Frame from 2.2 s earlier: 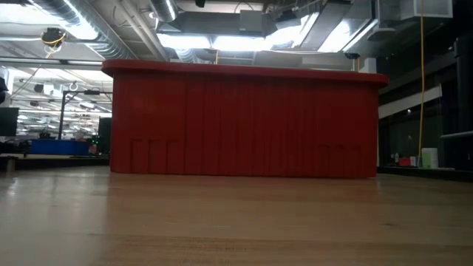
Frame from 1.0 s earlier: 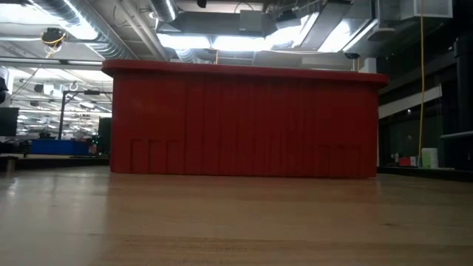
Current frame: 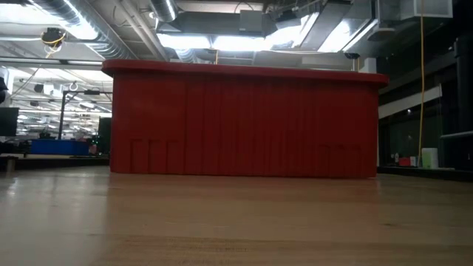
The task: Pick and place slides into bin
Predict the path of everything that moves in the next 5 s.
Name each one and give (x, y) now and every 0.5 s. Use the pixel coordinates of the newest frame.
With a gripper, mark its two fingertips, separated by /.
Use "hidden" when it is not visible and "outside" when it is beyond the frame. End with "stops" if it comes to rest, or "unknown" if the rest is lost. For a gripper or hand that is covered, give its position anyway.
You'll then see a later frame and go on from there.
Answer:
pink slide sandal: hidden (292, 4) (296, 24) (295, 54) hidden hidden hidden hidden hidden hidden hidden
robot's left gripper: outside outside outside outside outside (233, 5)/(233, 5) (233, 5)/(233, 5) (233, 7)/(233, 7) stops
robot's right gripper: outside outside (296, 17)/(296, 17) (290, 56)/(291, 55) (288, 78)/(288, 77) (288, 103)/(288, 103) (284, 99)/(284, 99) (282, 110)/(282, 110) (283, 126)/(283, 125) (282, 138)/(282, 138) (279, 138)/(279, 138)

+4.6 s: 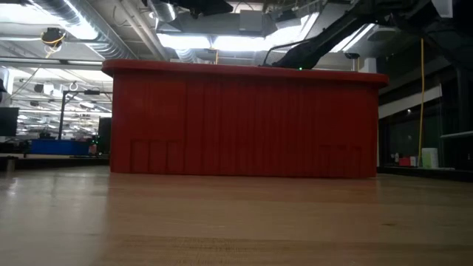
robot's left gripper: (232, 9)/(232, 9) (232, 10)/(232, 10) (232, 11)/(232, 11) (232, 11)/(232, 11) (232, 14)/(232, 14) (232, 13)/(232, 13) (220, 5)/(220, 5) (206, 9)/(206, 9) (169, 6)/(169, 6) (126, 9)/(126, 9) (127, 30)/(127, 30)
robot's right gripper: (281, 139)/(281, 139) (280, 139)/(280, 138) (280, 141)/(281, 137) (278, 135)/(280, 130) (280, 133)/(281, 128) (274, 109)/(274, 109) (263, 65)/(263, 65) (253, 55)/(253, 55) (229, 34)/(229, 34) (206, 2)/(206, 2) (185, 4)/(185, 4)

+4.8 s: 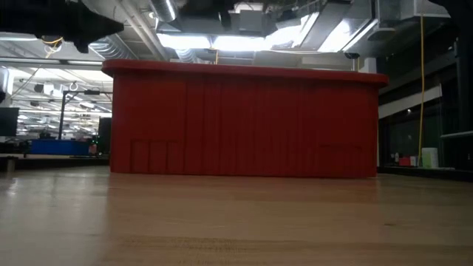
robot's left gripper: (125, 25)/(125, 25) (131, 40)/(131, 40) (133, 46)/(133, 46) (133, 49)/(133, 49) stops
robot's right gripper: (180, 4)/(180, 4) outside outside outside (342, 8)/(342, 8) (389, 19)/(389, 19) (377, 46)/(377, 46) (384, 47)/(384, 48) (386, 43)/(385, 44) (396, 36)/(396, 36) (396, 36)/(396, 36)

